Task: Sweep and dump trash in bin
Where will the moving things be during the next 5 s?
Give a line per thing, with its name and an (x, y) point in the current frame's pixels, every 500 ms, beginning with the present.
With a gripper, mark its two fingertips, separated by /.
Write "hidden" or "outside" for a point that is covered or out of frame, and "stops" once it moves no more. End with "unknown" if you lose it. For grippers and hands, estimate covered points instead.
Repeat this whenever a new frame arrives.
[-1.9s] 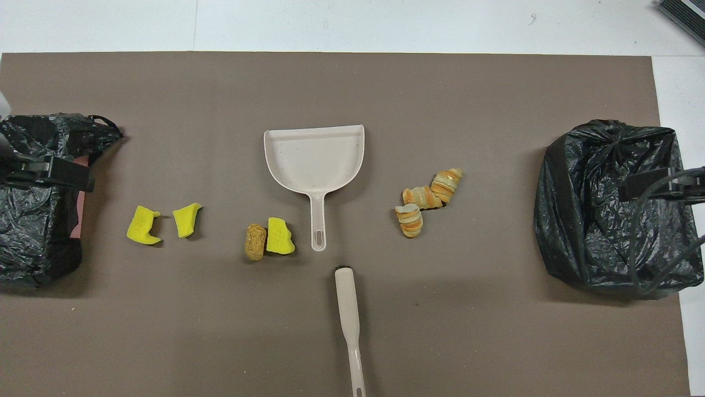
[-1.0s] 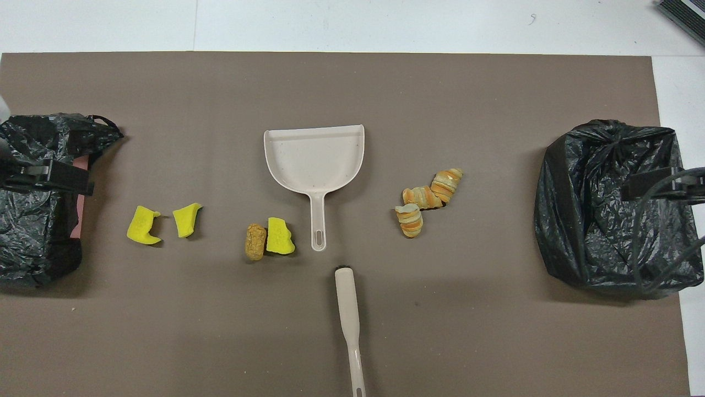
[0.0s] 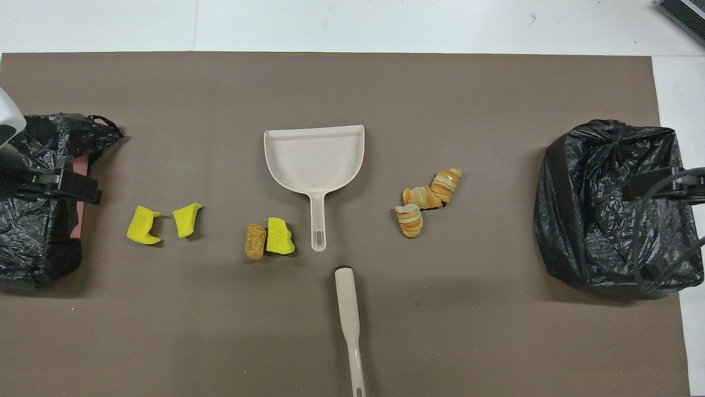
beige hand brush: (350, 329) (350, 329) (350, 329) (350, 329) (350, 329) (350, 329) (352, 330) (335, 337) (274, 308) (204, 264) (138, 228)
robot's left gripper: (97, 201)/(37, 198) (158, 214)/(103, 210) (240, 245)/(191, 241) (335, 303)/(290, 297) (368, 344)/(326, 338) (374, 356)/(333, 350) (360, 357)/(342, 355) (331, 366)/(319, 365) (280, 336)/(268, 336) (212, 283)/(199, 285) (143, 249)/(129, 251)
robot's right gripper: (691, 196)/(629, 193) (700, 199)/(637, 194) (700, 199)/(637, 194) (699, 201)/(637, 196) (688, 206)/(626, 202) (669, 208)/(609, 207) (620, 206)/(562, 211) (567, 212)/(511, 220) (514, 221)/(460, 230) (406, 231)/(358, 234) (346, 231)/(304, 235)

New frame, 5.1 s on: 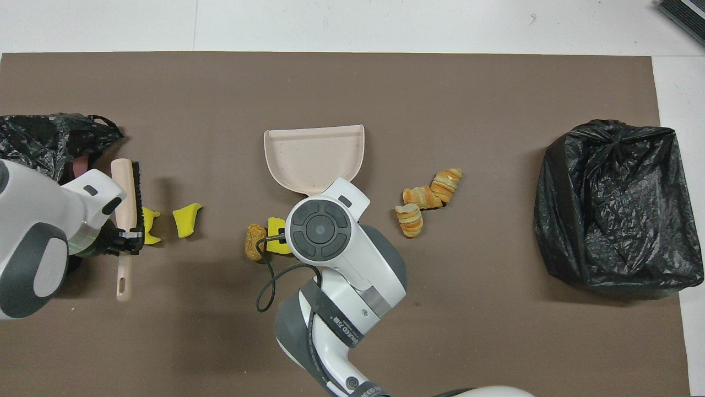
beige dustpan: (315, 170) (315, 170) (315, 169) (310, 160) (326, 172) (340, 215) (344, 251) (337, 255) (342, 252) (353, 245) (364, 239)
beige hand brush: (126, 224) (105, 232) (110, 242) (140, 243) (174, 241) (194, 247) (231, 259) (274, 272) (277, 272) (285, 276) (293, 280)
yellow-green sponge piece: (143, 225) (143, 225) (143, 225) (166, 225) (196, 223) (214, 227) (248, 236) (293, 248) (301, 246) (306, 244) (311, 242)
tapered yellow sponge piece: (186, 219) (186, 219) (186, 219) (190, 220) (216, 221) (234, 225) (266, 232) (311, 243) (323, 241) (335, 234) (346, 227)
yellow-green sponge piece: (280, 236) (280, 236) (280, 236) (280, 236) (280, 236) (280, 236) (301, 234) (339, 234) (351, 233) (362, 226) (373, 220)
brown bread nugget: (256, 241) (256, 241) (256, 241) (256, 241) (256, 241) (256, 241) (279, 246) (327, 258) (341, 258) (352, 252) (363, 246)
robot's left gripper: (130, 248)/(117, 250) (107, 260)/(94, 261) (117, 268)/(105, 268) (142, 265)/(130, 265) (176, 263)/(164, 263) (202, 270)/(191, 269) (237, 279)/(226, 279) (298, 301)/(286, 302) (265, 275)/(253, 278) (254, 270)/(243, 273) (295, 297)/(283, 297)
robot's right gripper: (340, 229)/(298, 233) (337, 219)/(296, 225) (331, 221)/(307, 225) (336, 204)/(323, 210) (388, 211)/(377, 223) (421, 234)/(420, 250) (398, 250)/(398, 265) (398, 250)/(397, 265) (406, 249)/(405, 263) (418, 240)/(417, 255) (433, 232)/(432, 247)

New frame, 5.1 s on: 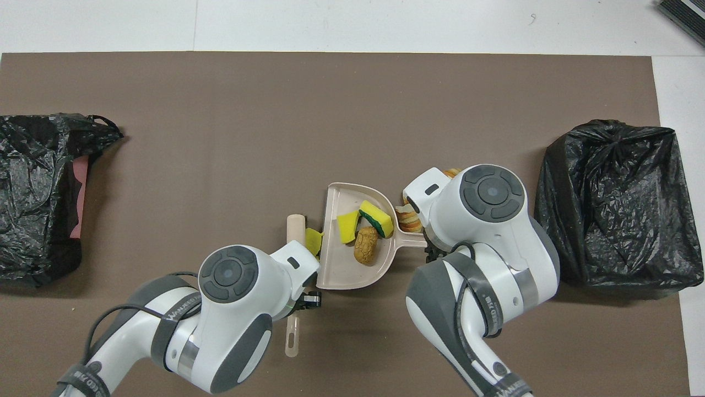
beige dustpan: (366, 237) (355, 250) (355, 251) (355, 251) (356, 249) (375, 219) (422, 194) (524, 206) (626, 218) (671, 229) (693, 232)
beige hand brush: (294, 281) (303, 286) (321, 297) (318, 299) (290, 285) (269, 300) (305, 324) stops
yellow-green sponge piece: (312, 241) (313, 247) (319, 255) (330, 267) (326, 264) (342, 235) (384, 209) (485, 224) (585, 238) (625, 250) (606, 248)
tapered yellow sponge piece: (348, 226) (335, 238) (338, 238) (337, 239) (338, 237) (356, 207) (402, 181) (503, 193) (604, 204) (645, 213) (623, 208)
yellow-green sponge piece: (376, 218) (363, 230) (364, 231) (365, 232) (366, 229) (386, 201) (434, 177) (540, 191) (646, 204) (684, 209) (664, 224)
brown bread nugget: (366, 245) (354, 257) (355, 257) (355, 258) (356, 255) (374, 228) (418, 205) (521, 218) (623, 231) (664, 239) (628, 243)
robot's left gripper: (304, 304)/(292, 304) (308, 305)/(297, 304) (329, 320)/(317, 320) (315, 315)/(303, 315) (273, 302)/(261, 305) (275, 319)/(263, 321) (315, 349)/(303, 351) (311, 319)/(277, 326) (271, 243)/(228, 253) (200, 189)/(156, 196) (134, 185)/(81, 183)
robot's right gripper: (429, 235)/(428, 250) (417, 243)/(417, 258) (418, 244)/(417, 259) (418, 246)/(417, 261) (421, 241)/(420, 256) (442, 220)/(440, 235) (492, 198)/(489, 215) (594, 208)/(592, 226) outside outside outside

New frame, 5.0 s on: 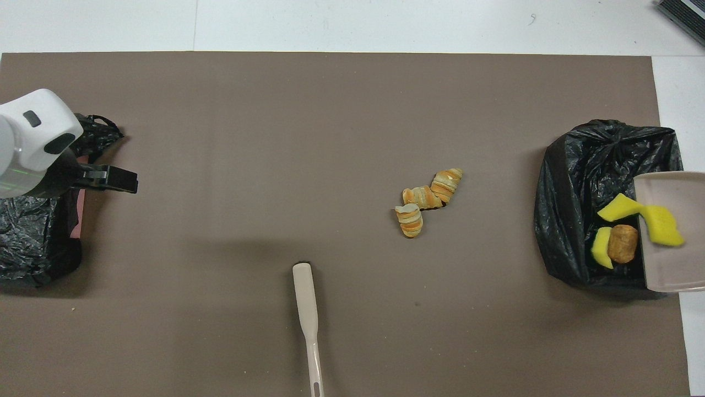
beige dustpan: (694, 232) (696, 221) (692, 218) (572, 184) (455, 177) (343, 184) (305, 168) stops
yellow-green sponge piece: (661, 225) (650, 225) (645, 225) hidden hidden (653, 245) (653, 245) (653, 245) (653, 245) (653, 245) hidden
robot's left gripper: (131, 185)/(77, 182) (99, 186)/(38, 182) (98, 187)/(36, 184) (96, 188)/(35, 184) (97, 189)/(36, 186) (96, 191)/(36, 187) (97, 194)/(36, 190) (101, 197)/(41, 193) (138, 184)/(82, 178) (223, 178)/(173, 175) (297, 192)/(252, 194)
robot's right gripper: outside outside outside (655, 226)/(638, 241) (493, 239)/(475, 245) (354, 244)/(337, 246) (318, 219)/(303, 221) (321, 214)/(301, 216) (376, 170)/(332, 170) (460, 135)/(408, 133) (604, 142)/(539, 138)

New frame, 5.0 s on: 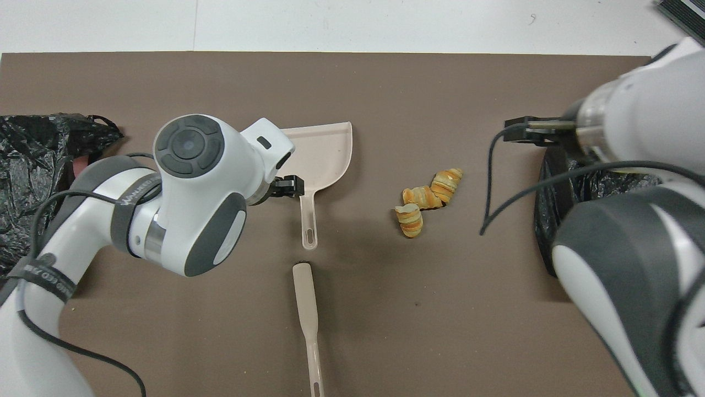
beige dustpan: (303, 168) (303, 168) (302, 167) (290, 155) (278, 143) (264, 131) (236, 128) (207, 152) (205, 184) (210, 186) (211, 187)
beige hand brush: (308, 325) (308, 325) (308, 325) (308, 325) (308, 325) (308, 325) (308, 325) (308, 325) (310, 325) (317, 322) (331, 313)
robot's left gripper: (292, 191)/(247, 192) (322, 203)/(280, 206) (325, 209)/(284, 213) (320, 214)/(289, 217) (304, 211)/(291, 212) (250, 183)/(236, 180) (194, 176)/(182, 168) (136, 195)/(129, 184) (142, 211)/(137, 199) (146, 212)/(142, 199) (149, 212)/(145, 199)
robot's right gripper: (588, 139)/(524, 135) (690, 171)/(620, 168) (640, 228)/(579, 241) (554, 272)/(503, 291) (539, 280)/(489, 298) (477, 299)/(428, 316) (365, 319)/(320, 329) (338, 341)/(296, 353) (328, 349)/(307, 355) (333, 343)/(322, 346) (355, 323)/(344, 326)

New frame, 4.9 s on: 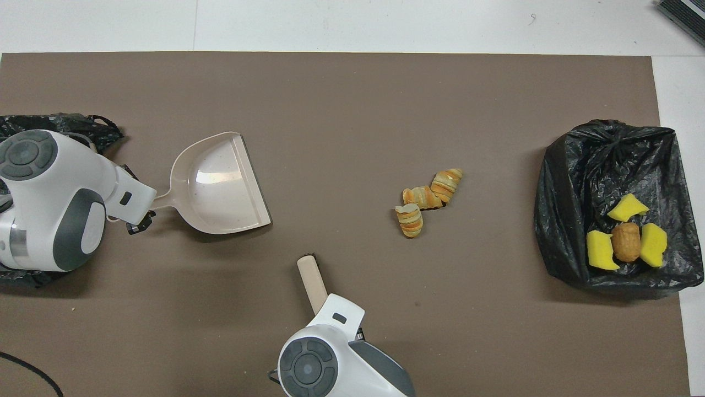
beige dustpan: (210, 186) (218, 188) (267, 196) (312, 214) (324, 220) (329, 222) (328, 222) (248, 175) (166, 150) (105, 153) (34, 176)
beige hand brush: (327, 318) (352, 294) (462, 228) (476, 222) (423, 244) (374, 256) (369, 257) (370, 314) (351, 331) (346, 329) (346, 325)
striped mini croissant: (446, 184) (446, 184) (446, 184) (442, 188) (395, 210) (347, 221) (342, 222) (272, 178) (192, 156) (133, 159) (38, 182)
striped mini croissant: (421, 197) (421, 197) (421, 197) (417, 199) (376, 228) (334, 242) (328, 243) (247, 200) (165, 181) (104, 185) hidden
striped mini croissant: (410, 221) (410, 221) (410, 221) (406, 221) (387, 241) (347, 252) (342, 253) (264, 212) (180, 193) (118, 198) (32, 225)
robot's left gripper: (149, 212)/(145, 199) (159, 211)/(155, 198) (216, 219)/(212, 206) (260, 242)/(255, 230) (271, 248)/(266, 235) (276, 244)/(272, 231) (241, 229)/(238, 216) (183, 199)/(180, 185) (86, 178)/(83, 162) outside outside
robot's right gripper: (346, 329)/(335, 333) (411, 278)/(399, 279) (494, 232)/(482, 234) (495, 238)/(484, 240) (440, 265)/(429, 268) (384, 281)/(374, 283) (411, 285)/(398, 286) (384, 344)/(371, 345) (359, 358)/(347, 358) (351, 349)/(340, 349) (375, 315)/(333, 316)

